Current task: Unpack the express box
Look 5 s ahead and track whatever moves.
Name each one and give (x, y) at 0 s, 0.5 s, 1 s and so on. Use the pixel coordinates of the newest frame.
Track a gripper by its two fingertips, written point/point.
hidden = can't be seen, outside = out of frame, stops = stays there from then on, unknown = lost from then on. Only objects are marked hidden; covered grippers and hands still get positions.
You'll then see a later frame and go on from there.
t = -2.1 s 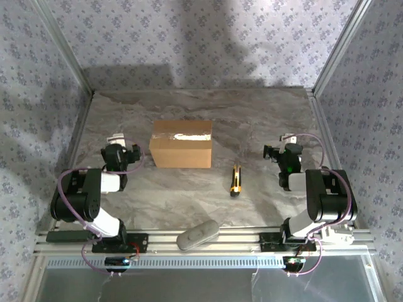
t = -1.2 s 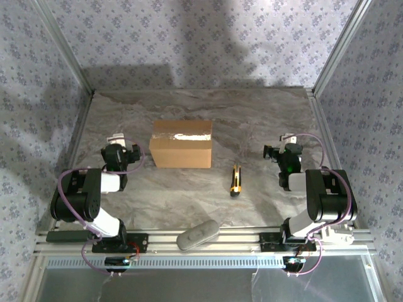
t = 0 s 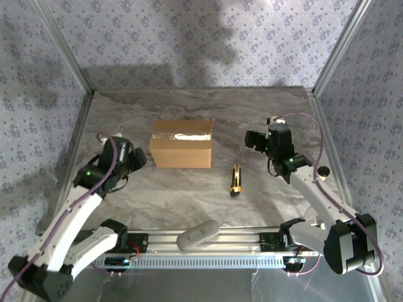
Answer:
robot's left gripper: (128, 161)/(141, 155) (145, 176)/(155, 171) (150, 158)/(160, 154) (145, 155)/(155, 151) (141, 151)/(151, 147) (136, 149)/(145, 145) (134, 146)/(143, 142) (133, 142)/(143, 138) (137, 143)/(146, 139) stops
robot's right gripper: (250, 134)/(270, 137) (236, 139)/(255, 141) (232, 140)/(251, 143) (223, 120)/(240, 123) (213, 111)/(224, 114) (210, 121)/(220, 124) (218, 123)/(229, 126) (228, 172)/(243, 174) (235, 184)/(250, 186) (232, 182)/(244, 185) (233, 183)/(240, 184)

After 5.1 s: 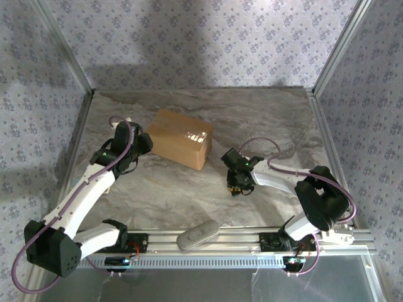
yellow and black utility knife: (236, 180) (229, 166) (223, 152) (217, 141) (212, 135) (209, 135) (205, 135) (202, 135) (199, 131) stops
robot's left gripper: (137, 144)/(147, 140) (143, 143)/(156, 137) (171, 137)/(182, 133) (192, 131)/(201, 128) (201, 128)/(210, 125) (203, 128)/(211, 126) (208, 127)/(210, 127) (204, 125)/(206, 124) (198, 118)/(200, 117) (199, 118)/(201, 117) (202, 121)/(204, 120)
robot's right gripper: (233, 183)/(240, 184) (232, 168)/(239, 168) (227, 156)/(234, 156) (213, 148)/(220, 147) (209, 145)/(215, 143) (205, 146)/(212, 144) (204, 145)/(210, 144) (203, 142)/(218, 140) (210, 137)/(221, 139) (203, 141)/(214, 141) (199, 142)/(212, 140)

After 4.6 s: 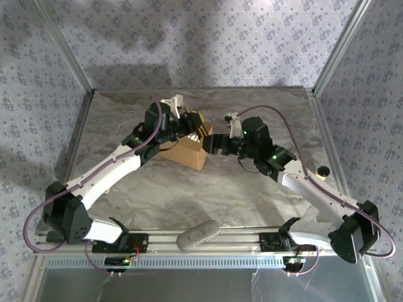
yellow and black utility knife: (200, 130) (201, 131) (201, 131) (201, 130) (200, 130) (201, 130) (204, 130) (208, 130) (222, 139) (227, 148) (224, 150)
robot's left gripper: (200, 119)/(202, 118) (202, 121)/(204, 120) (203, 122)/(205, 121) (203, 122)/(205, 121) (202, 122)/(204, 121) (202, 123)/(204, 122) (201, 124)/(204, 122) (197, 125)/(206, 120) (184, 131)/(193, 126) (178, 146)/(188, 141) (179, 145)/(189, 140)
robot's right gripper: (201, 141)/(213, 140) (199, 142)/(212, 139) (198, 139)/(210, 136) (197, 138)/(208, 135) (197, 140)/(209, 137) (199, 141)/(207, 139) (199, 141)/(207, 139) (205, 142)/(212, 140) (224, 144)/(232, 144) (229, 160)/(237, 159) (224, 162)/(231, 160)

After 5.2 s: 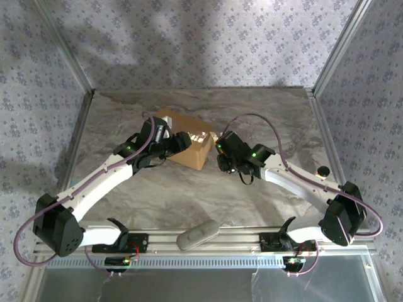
brown cardboard box: (179, 138) (179, 138) (179, 138) (178, 138) (178, 138) (177, 139) (177, 138) (176, 138) (175, 138) (172, 137) (169, 137)
yellow and black utility knife: (222, 150) (221, 150) (219, 150) (218, 151) (217, 152) (216, 153) (213, 152) (211, 152) (211, 152) (209, 151) (207, 150)
robot's left gripper: (179, 145)/(189, 140) (180, 144)/(190, 139) (180, 144)/(190, 139) (180, 144)/(190, 139) (181, 145)/(191, 140) (182, 145)/(191, 140) (183, 144)/(192, 139) (178, 142)/(188, 137) (155, 132)/(163, 127) (138, 117)/(147, 113) (140, 114)/(150, 110)
robot's right gripper: (223, 161)/(230, 159) (223, 161)/(231, 159) (222, 161)/(230, 159) (220, 161)/(228, 159) (220, 162)/(228, 160) (219, 163)/(227, 160) (219, 162)/(227, 159) (218, 163)/(225, 159) (217, 163)/(225, 159) (216, 162)/(223, 158) (214, 161)/(222, 157)

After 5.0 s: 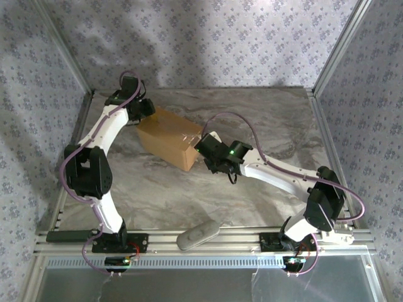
brown cardboard box: (169, 137) (171, 137) (172, 137) (173, 137) (175, 137) (177, 137) (178, 137) (173, 136) (171, 137) (172, 137) (174, 139)
robot's left gripper: (141, 114)/(150, 110) (143, 114)/(152, 110) (148, 114)/(156, 111) (149, 114)/(158, 111) (151, 113)/(160, 110) (154, 112)/(163, 110) (154, 110)/(163, 107) (150, 109)/(161, 104) (142, 111)/(154, 104) (129, 130)/(137, 124) (147, 164)/(154, 160)

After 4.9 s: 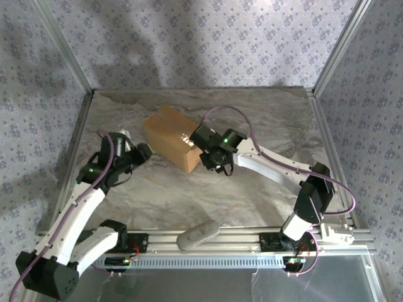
brown cardboard box: (174, 138) (173, 142) (177, 141) (181, 141) (183, 142) (184, 144) (185, 145) stops
yellow and black utility knife: (202, 150) (197, 162) (197, 165) (197, 168) (197, 171) (198, 174) (198, 178) (201, 180) (206, 182) (223, 184) (228, 168)
robot's left gripper: (141, 155)/(148, 150) (158, 167)/(165, 163) (165, 164)/(172, 161) (169, 164)/(177, 161) (172, 163)/(180, 159) (171, 165)/(179, 162) (160, 152)/(170, 148) (173, 135)/(182, 132) stops
robot's right gripper: (210, 162)/(218, 159) (207, 172)/(214, 168) (207, 174)/(214, 170) (207, 178)/(214, 174) (205, 181)/(213, 177) (203, 187)/(211, 183) (205, 188)/(212, 184) (206, 189)/(213, 185) (211, 191)/(218, 186) (227, 194)/(235, 191) (230, 182)/(238, 181)

